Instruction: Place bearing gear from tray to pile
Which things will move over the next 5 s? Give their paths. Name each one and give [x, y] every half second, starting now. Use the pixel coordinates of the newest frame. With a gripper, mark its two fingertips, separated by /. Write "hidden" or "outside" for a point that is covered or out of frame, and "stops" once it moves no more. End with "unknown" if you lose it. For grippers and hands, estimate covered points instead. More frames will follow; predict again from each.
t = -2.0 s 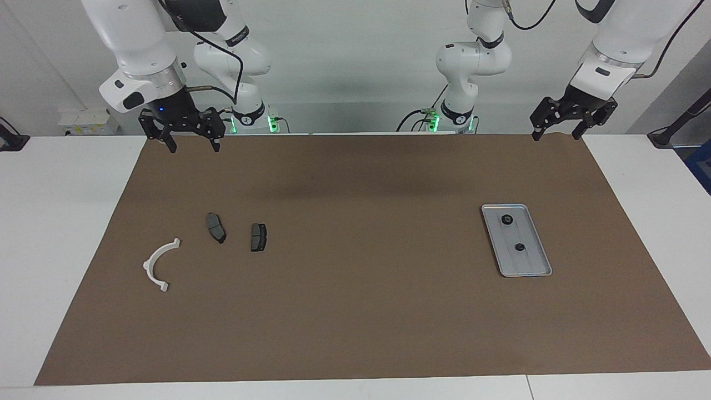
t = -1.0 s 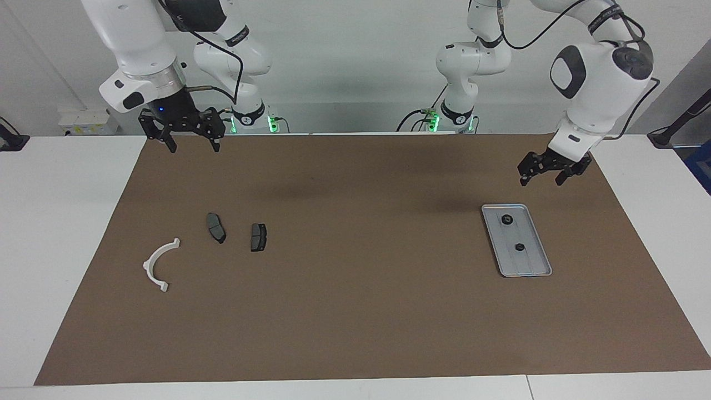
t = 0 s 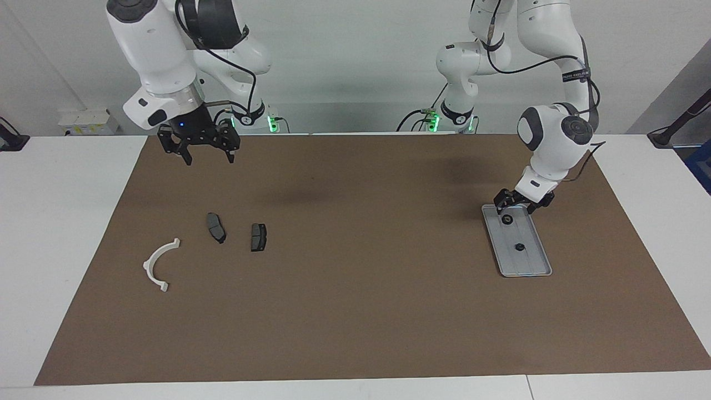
larger black bearing gear: [507, 219] [507, 219] [507, 219] [495, 214] [434, 208] [379, 214] [373, 225] stops
robot's left gripper: [499, 215]/[527, 214] [495, 218]/[523, 217] [499, 221]/[513, 220] [511, 213]/[522, 212] [415, 203]/[426, 201] [368, 225]/[377, 222] [367, 229]/[377, 226] [368, 225]/[386, 220] [479, 195]/[512, 190] [528, 226]/[558, 225] [521, 242]/[548, 241]
robot's right gripper: [198, 168]/[236, 166] [237, 202]/[271, 200] [243, 220]/[276, 218] [239, 220]/[272, 219] [236, 221]/[269, 220] [235, 221]/[268, 220] [235, 221]/[268, 220] [235, 221]/[268, 220] [265, 213]/[297, 214] [330, 197]/[360, 204] [361, 212]/[389, 222]

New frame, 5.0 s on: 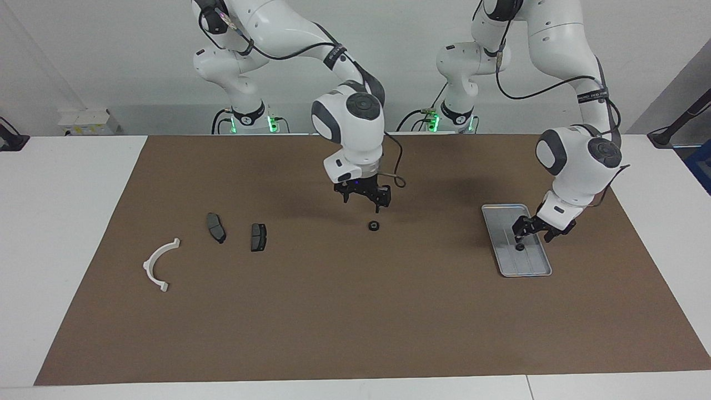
larger black bearing gear: [373, 226] [373, 226] [373, 226] [374, 226] [375, 226] [304, 225] [224, 240] [196, 266] [202, 283] stops
smaller black bearing gear: [519, 247] [519, 247] [519, 247] [522, 243] [541, 222] [519, 220] [430, 216] [383, 219] [379, 231] stops
robot's left gripper: [521, 242]/[548, 241] [515, 245]/[541, 244] [513, 247]/[533, 246] [514, 248]/[521, 248] [543, 219]/[551, 219] [523, 220]/[531, 218] [396, 209]/[403, 207] [376, 230]/[382, 228] [374, 233]/[381, 231] [383, 234]/[406, 226] [531, 206]/[561, 194]
robot's right gripper: [360, 210]/[388, 221] [365, 224]/[389, 234] [365, 225]/[387, 235] [367, 227]/[384, 234] [368, 228]/[378, 232] [303, 228]/[315, 231] [197, 250]/[212, 248] [193, 282]/[207, 279] [192, 287]/[210, 283] [192, 262]/[228, 256] [297, 216]/[329, 223]

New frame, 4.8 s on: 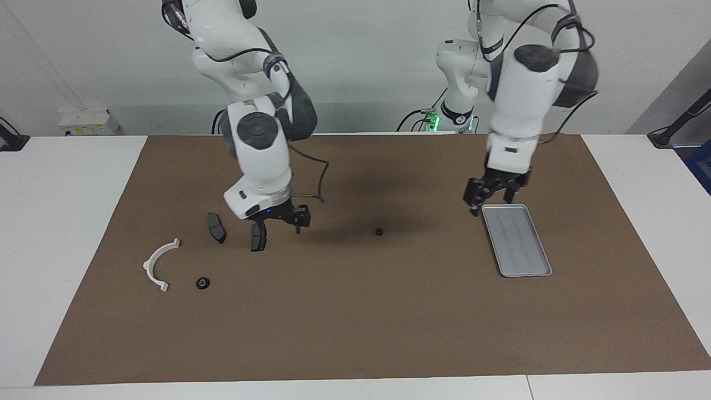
smaller black bearing gear: [379, 231] [379, 231] [379, 231] [379, 231] [379, 231] [372, 233] [310, 244] [253, 263] [240, 279] stops
robot's left gripper: [475, 214]/[505, 202] [587, 179]/[623, 170] [561, 150]/[597, 145] [544, 148]/[581, 145] [525, 147]/[563, 146] [528, 147]/[565, 145] [525, 147]/[563, 146] [524, 149]/[563, 148] [521, 154]/[558, 154] stops
robot's right gripper: [259, 228]/[293, 232] [338, 208]/[368, 218] [364, 227]/[391, 238] [367, 229]/[392, 238] [369, 231]/[388, 238] [373, 233]/[380, 236] [309, 243]/[317, 245] [232, 271]/[241, 270] [237, 283]/[245, 283] [235, 283]/[245, 283] [216, 280]/[249, 278]

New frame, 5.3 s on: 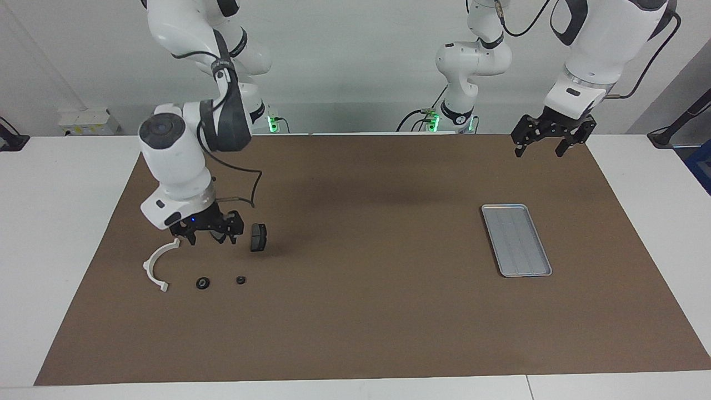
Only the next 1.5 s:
robot's right gripper: [195, 242]/[232, 241] [183, 140]/[223, 141] [187, 128]/[227, 128] [187, 127]/[227, 127]

